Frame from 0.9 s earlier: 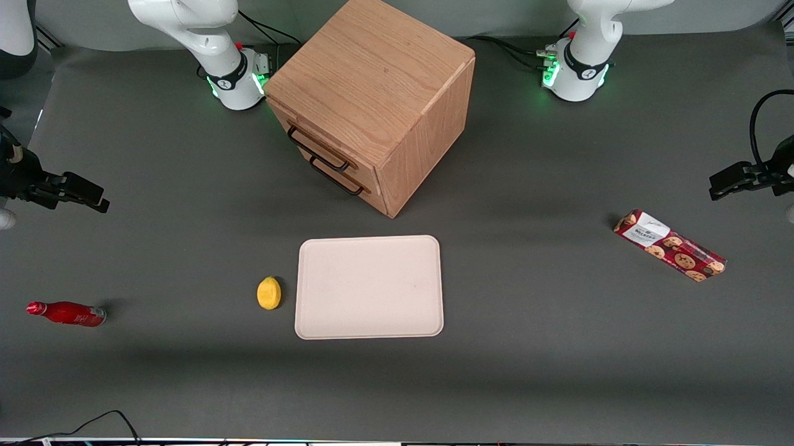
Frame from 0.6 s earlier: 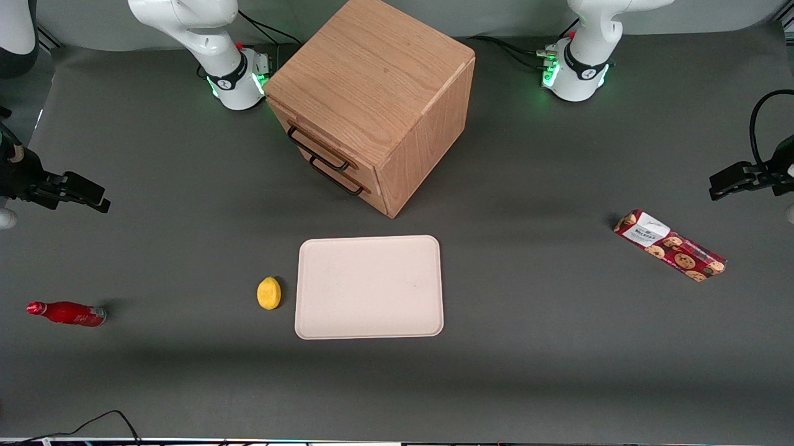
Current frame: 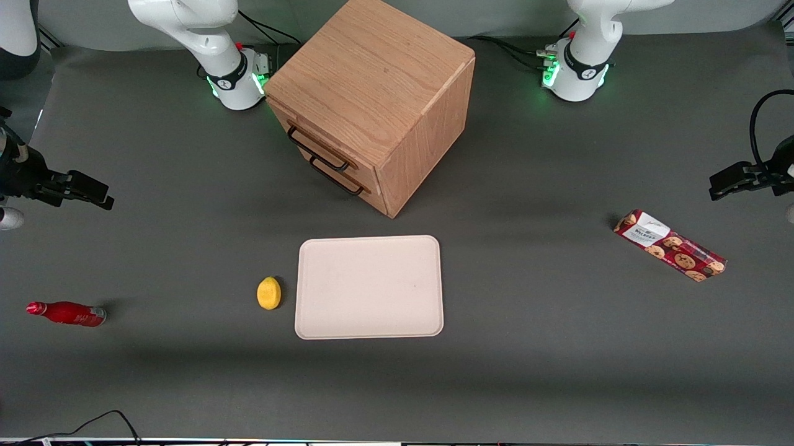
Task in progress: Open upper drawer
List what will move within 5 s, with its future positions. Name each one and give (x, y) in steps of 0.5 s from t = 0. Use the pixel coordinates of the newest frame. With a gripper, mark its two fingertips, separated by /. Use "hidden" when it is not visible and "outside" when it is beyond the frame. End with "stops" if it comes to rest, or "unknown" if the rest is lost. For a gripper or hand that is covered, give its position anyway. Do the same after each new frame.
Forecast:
gripper: (63, 203)/(110, 206) (92, 194)/(139, 181) (165, 188)/(203, 163) (238, 195)/(270, 166) (273, 186)/(299, 154) (290, 185)/(312, 153) (298, 180)/(319, 149) (302, 182)/(323, 152) (303, 186)/(324, 157) (300, 191)/(322, 161) (296, 196)/(318, 166)

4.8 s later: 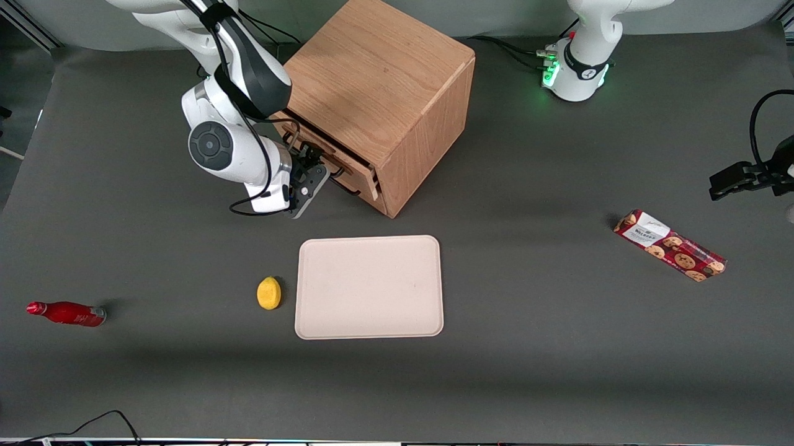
wooden upper drawer with black handle: (352, 113) (343, 123) (334, 134) (325, 145) (316, 156) (309, 164) (304, 171) (298, 177) (294, 182) stops
gripper: (299, 193)/(320, 164) (289, 204)/(312, 175) (276, 214)/(300, 186) (255, 227)/(281, 200) (238, 235)/(266, 209) (230, 243)/(259, 217) (223, 250)/(252, 224) (216, 256)/(247, 231) (209, 260)/(240, 236) (207, 263)/(238, 238) (186, 259)/(221, 232)

